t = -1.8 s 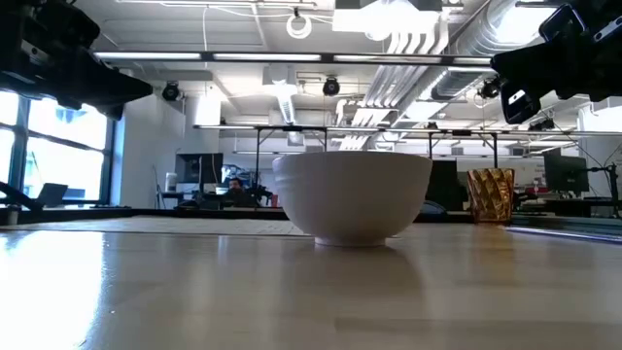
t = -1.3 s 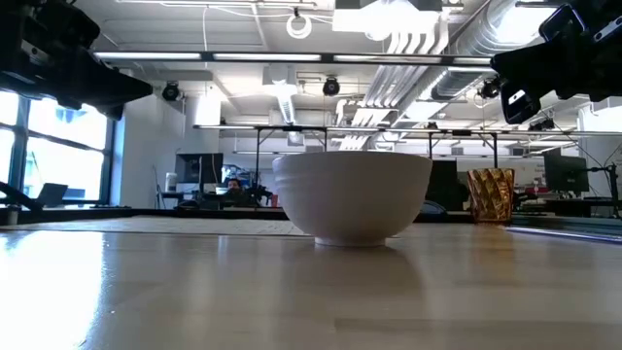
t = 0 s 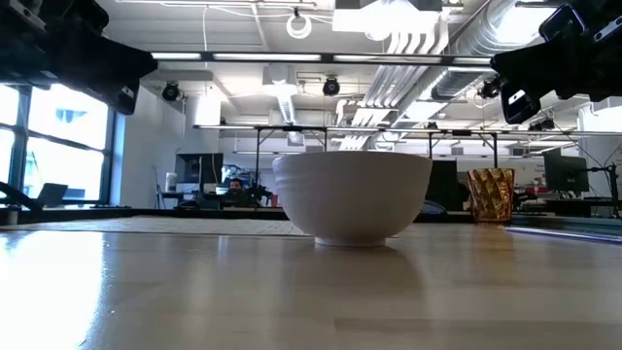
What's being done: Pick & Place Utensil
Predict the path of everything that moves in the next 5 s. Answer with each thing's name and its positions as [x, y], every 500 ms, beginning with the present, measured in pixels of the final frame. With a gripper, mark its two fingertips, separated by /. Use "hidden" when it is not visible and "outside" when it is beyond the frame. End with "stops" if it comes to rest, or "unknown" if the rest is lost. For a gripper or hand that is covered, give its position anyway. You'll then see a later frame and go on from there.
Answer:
white ceramic bowl: [352, 196] [352, 196] [352, 196] [352, 196] [352, 196] [352, 196] [352, 196] [343, 186] [305, 166] [262, 183] [238, 192]
robot's left gripper: [158, 61]/[154, 56] [202, 67]/[181, 47] [270, 84]/[232, 62] [315, 161]/[287, 154] [308, 166]/[285, 164] [306, 163]/[292, 163] [303, 164]/[291, 165] [298, 165]/[298, 165] [290, 132]/[290, 132] [252, 175]/[252, 175] [245, 167]/[245, 167]

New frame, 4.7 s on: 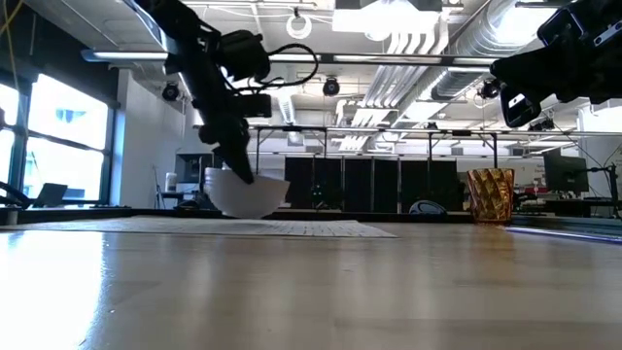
white ceramic bowl: [246, 193] [232, 191] [232, 199] stops
robot's left gripper: [246, 177]/[246, 177] [239, 175]/[239, 175] [239, 183]/[239, 183] [242, 173]/[243, 172] [239, 151]/[242, 151] [235, 175]/[237, 175] [224, 180]/[224, 180] [225, 178]/[223, 176] [240, 134]/[239, 131] [229, 62]/[225, 55] [222, 65]/[218, 60]
robot's right gripper: [492, 64]/[491, 66] [493, 66]/[491, 67] [493, 66]/[491, 67] [493, 66]/[491, 68] [493, 67]/[491, 69] [493, 68]/[491, 69] [493, 69]/[492, 70] [493, 69]/[492, 70] [493, 69]/[492, 70] [493, 62]/[491, 64] [483, 30]/[482, 31]

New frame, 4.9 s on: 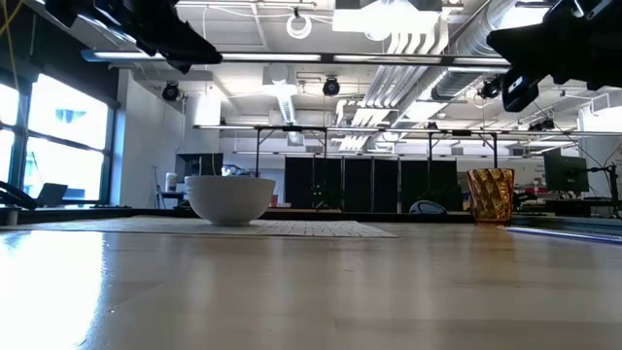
amber textured cup: [491, 195] [491, 195] [491, 195] [491, 195] [491, 195] [491, 195] [491, 195] [494, 195] [497, 195] [490, 192] [439, 179]
robot's left gripper: [220, 61]/[215, 54] [222, 76]/[222, 75] [220, 80]/[220, 78] [215, 88]/[215, 87] stops
robot's right gripper: [487, 34]/[486, 35] [462, 74]/[462, 74] [462, 110]/[462, 110] [480, 153]/[505, 155] [481, 178]/[513, 180] [471, 184]/[513, 187] [474, 197]/[518, 196] [475, 193]/[518, 194] [479, 191]/[522, 192] [476, 193]/[515, 192] [429, 174]/[462, 176]

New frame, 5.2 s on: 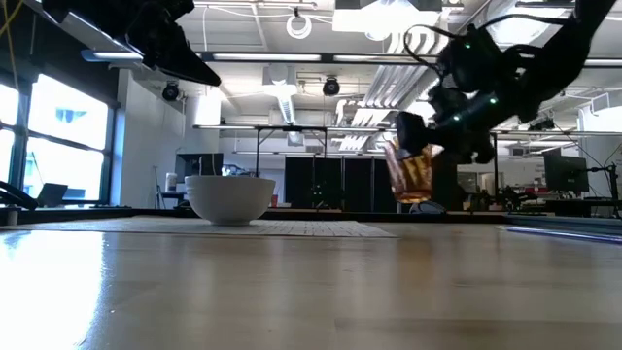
amber textured cup: [409, 171] [346, 169] [336, 174] [326, 179] [322, 191] [327, 193] stops
robot's right gripper: [394, 158]/[424, 164] [333, 160]/[362, 162] [326, 176]/[355, 178] [315, 170]/[342, 176] [312, 182]/[339, 186] [319, 191]/[349, 191] [368, 195]/[397, 193] [479, 216]/[514, 207] [502, 242]/[531, 240] [505, 236]/[519, 235] [508, 235]/[513, 235]

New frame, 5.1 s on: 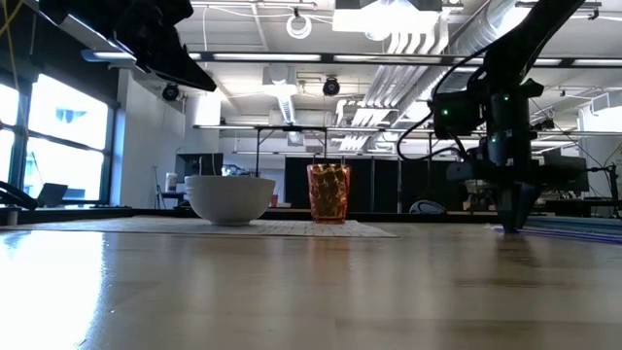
purple straw: [559, 234] [555, 228] [431, 187] [343, 100] [343, 122] [339, 143] [341, 150] [350, 153] stops
robot's right gripper: [507, 235]/[512, 235] [496, 229]/[496, 229] [371, 139]/[371, 139] [353, 39]/[353, 40] [347, 67]/[348, 67] [333, 91]/[335, 91] [337, 102]/[347, 103] [359, 78]/[373, 79] [376, 35]/[384, 44] [456, 27]/[450, 62] outside

